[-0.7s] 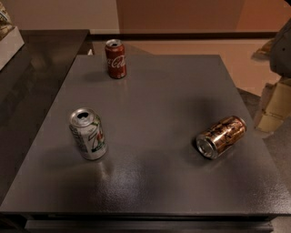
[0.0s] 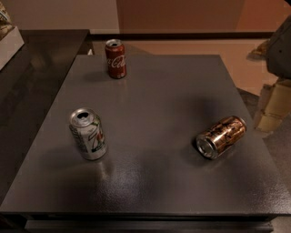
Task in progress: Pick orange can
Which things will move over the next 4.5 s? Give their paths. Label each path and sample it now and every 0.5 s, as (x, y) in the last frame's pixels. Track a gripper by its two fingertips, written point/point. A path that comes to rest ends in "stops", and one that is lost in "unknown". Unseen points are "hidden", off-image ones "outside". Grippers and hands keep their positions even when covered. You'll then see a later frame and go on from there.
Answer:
orange can: (221, 137) (221, 137) (221, 137) (221, 137) (221, 137) (221, 137) (220, 138) (220, 124) (219, 107) (219, 95)
robot gripper: (248, 56)/(261, 136) (228, 66)/(255, 140) (214, 80)/(251, 148) (209, 93)/(251, 157) (207, 106)/(246, 162) (208, 117)/(238, 161) (210, 127)/(229, 152) (210, 114)/(228, 138) (211, 96)/(227, 122) (211, 83)/(227, 109)

